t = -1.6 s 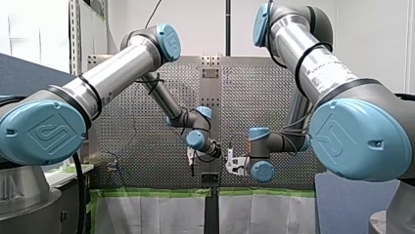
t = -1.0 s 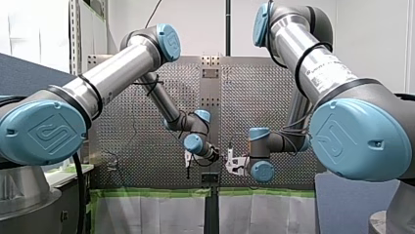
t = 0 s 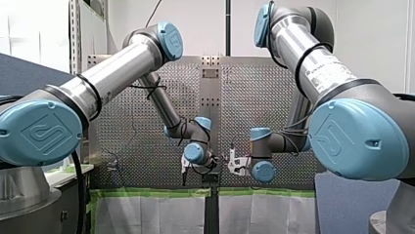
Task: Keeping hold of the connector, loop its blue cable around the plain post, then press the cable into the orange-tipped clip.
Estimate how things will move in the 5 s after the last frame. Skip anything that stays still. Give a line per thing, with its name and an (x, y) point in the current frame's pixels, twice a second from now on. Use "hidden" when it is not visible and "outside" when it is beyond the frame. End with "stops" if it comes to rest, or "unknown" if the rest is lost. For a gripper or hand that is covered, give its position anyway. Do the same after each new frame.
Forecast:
blue cable with connector: (200, 142) (201, 143) (203, 144) (205, 146) (207, 148) (211, 151) (211, 152) stops
robot's left gripper: (214, 162) (213, 162) (216, 159) (217, 159) (212, 155) (210, 155) (209, 156) (208, 160) (218, 150) (213, 163) (221, 171)
robot's right gripper: (249, 162) (250, 168) (252, 162) (257, 157) (263, 153) (269, 151) (269, 152) (268, 153) (268, 155) stops

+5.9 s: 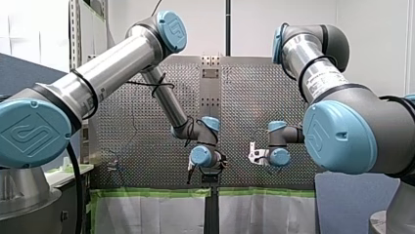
robot's left gripper: (224, 163) (224, 163) (217, 164) (216, 165) (220, 156) (210, 145) (203, 137) (195, 133) (185, 129) stops
robot's right gripper: (267, 157) (266, 157) (265, 157) (265, 157) (265, 157) (264, 157) (264, 158) (264, 158) (268, 148) (270, 133) (271, 127)

